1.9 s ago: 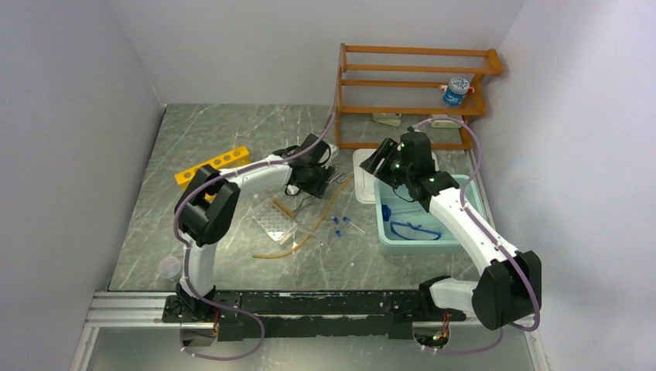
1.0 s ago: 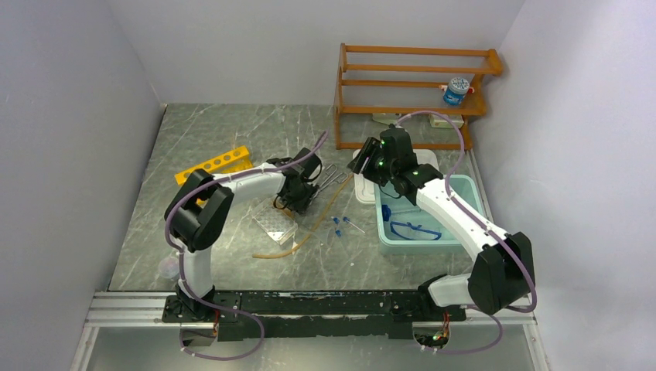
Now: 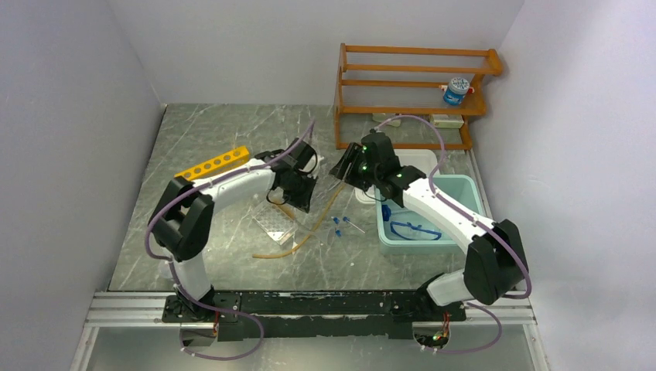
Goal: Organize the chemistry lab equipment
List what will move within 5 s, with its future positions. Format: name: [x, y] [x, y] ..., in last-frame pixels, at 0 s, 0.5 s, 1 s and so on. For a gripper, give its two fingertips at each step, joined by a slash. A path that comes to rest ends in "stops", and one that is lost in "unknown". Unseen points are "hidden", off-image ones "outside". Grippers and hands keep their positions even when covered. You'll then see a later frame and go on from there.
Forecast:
metal crucible tongs: [324, 184] [320, 186] [318, 187] [316, 176] [356, 164] [404, 188] [413, 209] [414, 211] stops
robot's left gripper: [307, 211]/[308, 211] [303, 210]/[304, 210] [301, 208]/[301, 208] [298, 201]/[303, 201] [298, 170]/[315, 172] [298, 174]/[314, 177] [298, 180]/[313, 183] [300, 185]/[315, 187] [300, 183]/[315, 186] [299, 182]/[314, 184] [296, 187]/[309, 190]
robot's right gripper: [331, 172]/[345, 179] [315, 184]/[329, 192] [316, 188]/[325, 195] [311, 178]/[312, 178] [359, 135]/[359, 135] [427, 182]/[428, 182] [428, 201]/[428, 201] [424, 210]/[424, 211] [419, 202]/[423, 212] [427, 188]/[433, 203] [382, 158]/[394, 168]

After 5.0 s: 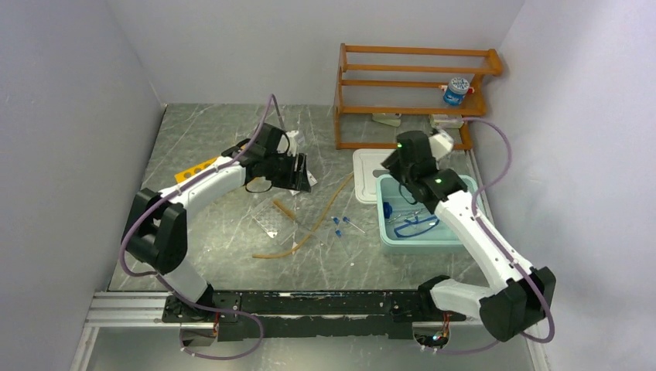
brown test tube brush: [288, 213] [288, 213] [288, 213] [298, 200] [296, 202] [296, 202] [296, 202] [296, 202] [296, 202] [296, 202] hidden
robot's left gripper: [298, 188]/[311, 190] [266, 180]/[283, 179] [259, 185]/[277, 183] [259, 186]/[277, 184] [261, 187]/[279, 186] [265, 189]/[283, 187] [268, 191]/[285, 189] [268, 190]/[285, 188] [268, 189]/[286, 188] [256, 168]/[275, 165] [233, 158]/[254, 152]
robot's right gripper: [389, 160]/[401, 170] [310, 211]/[329, 208] [319, 232]/[327, 231] [328, 211]/[328, 211] [360, 169]/[360, 169] [412, 190]/[412, 190] [397, 226]/[397, 226] [392, 229]/[400, 230] [394, 178]/[409, 180] [316, 169]/[332, 166] [299, 216]/[311, 210]

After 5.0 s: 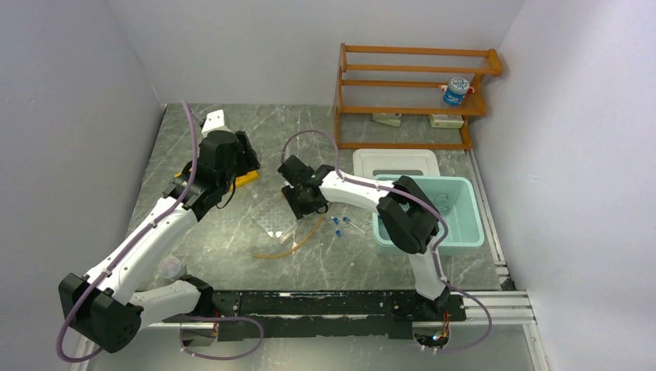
robot's left gripper: [233, 158]/[254, 152] [233, 159]/[254, 153] [233, 159]/[254, 153] [234, 160]/[255, 154] [237, 160]/[257, 155] [239, 167]/[259, 162] [239, 176]/[260, 172] [241, 178]/[261, 174] [243, 173]/[263, 169] [248, 174]/[268, 170] [251, 173]/[270, 170]
robot's right gripper: [300, 216]/[311, 210] [301, 211]/[308, 206] [309, 196]/[321, 192] [310, 203]/[315, 201] [311, 186]/[311, 186] [378, 152]/[378, 152] [431, 193]/[431, 193] [417, 195]/[417, 195] [408, 191]/[410, 200] [413, 163]/[419, 173] [347, 144]/[364, 151]

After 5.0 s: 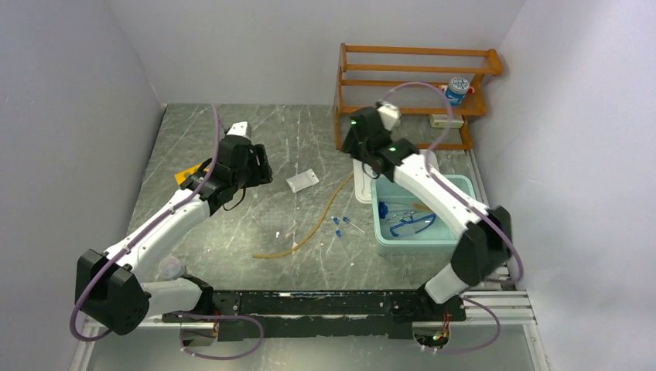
small white packet: [302, 181] [302, 181] [304, 182] [306, 181] [308, 179] [308, 178] [315, 169] [352, 168] [405, 200] [406, 206] [398, 212]
robot's left gripper: [251, 173]/[270, 170] [247, 172]/[267, 168] [266, 184]/[285, 181] [287, 192]/[302, 188] [297, 193]/[310, 188] [307, 186]/[308, 185] [305, 172]/[305, 172] [341, 172]/[341, 172] [403, 206]/[403, 206] [402, 200]/[407, 202] [381, 170]/[389, 174]
robot's right gripper: [346, 145]/[362, 152] [297, 177]/[317, 177] [303, 177]/[314, 175] [311, 176]/[315, 176] [310, 176]/[314, 176] [309, 176]/[313, 175] [317, 162]/[327, 162] [382, 110]/[396, 116] [418, 133]/[432, 143] [431, 144]/[444, 155] [411, 141]/[425, 150]

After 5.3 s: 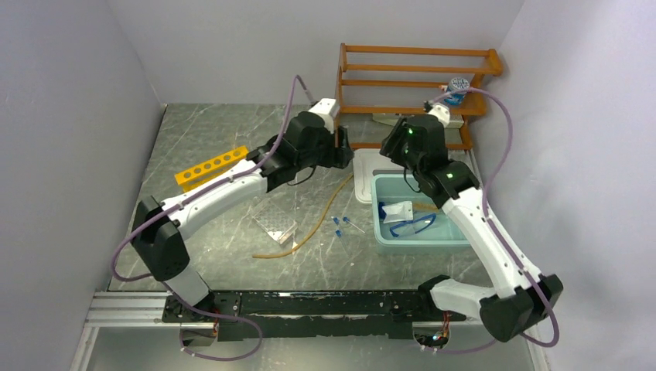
clear glass flask: [284, 234] [284, 234] [284, 234] [284, 234] [292, 214] [302, 186] [304, 180] [318, 174] [371, 161] [433, 187] [445, 212]
robot's left gripper: [334, 151]/[353, 154] [254, 188]/[281, 182] [243, 201]/[263, 192] [250, 199]/[264, 192] [286, 186]/[297, 176] [310, 192]/[315, 176] [312, 187]/[315, 171] [311, 190]/[316, 163] [289, 171]/[303, 152] [278, 155]/[299, 154] [285, 157]/[306, 166]
robot's right gripper: [384, 141]/[399, 148] [347, 153]/[366, 156] [337, 158]/[355, 160] [329, 157]/[347, 159] [332, 166]/[350, 169] [308, 193]/[323, 188] [309, 184]/[314, 183] [314, 175]/[315, 175] [367, 162]/[368, 162] [444, 191]/[445, 191] [444, 223]/[445, 223]

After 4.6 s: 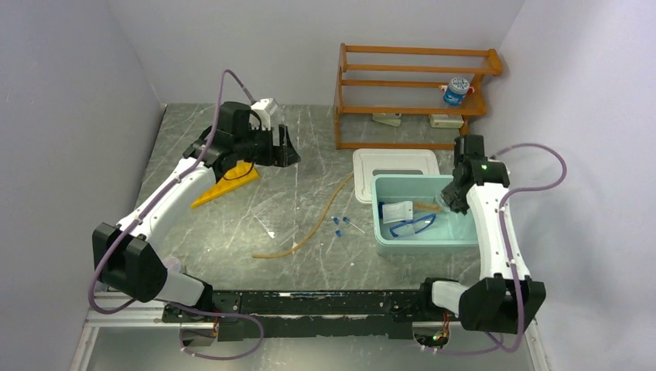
clear glass flask: [447, 201] [445, 216] [443, 224] [442, 226] [442, 226] hidden hidden hidden hidden hidden [442, 226]
amber rubber tube: [314, 228] [314, 228] [314, 228] [314, 228] [314, 228] [314, 228] [314, 228] [314, 228] [313, 226] [311, 196] [363, 143]
robot's left gripper: [280, 156]/[300, 159] [282, 157]/[304, 167] [279, 156]/[301, 166] [278, 156]/[301, 166] [278, 156]/[301, 166] [280, 157]/[302, 165] [272, 159]/[293, 162] [254, 162]/[278, 161] [249, 163]/[273, 162] stops
robot's right gripper: [452, 207]/[452, 207] [444, 227]/[444, 227] [443, 232]/[444, 234] [444, 227]/[449, 239] [459, 211]/[467, 225] [412, 147]/[429, 158] [326, 186]/[343, 185] [317, 210]/[328, 209] [323, 210]/[324, 210] [310, 180]/[310, 180] [375, 123]/[375, 123]

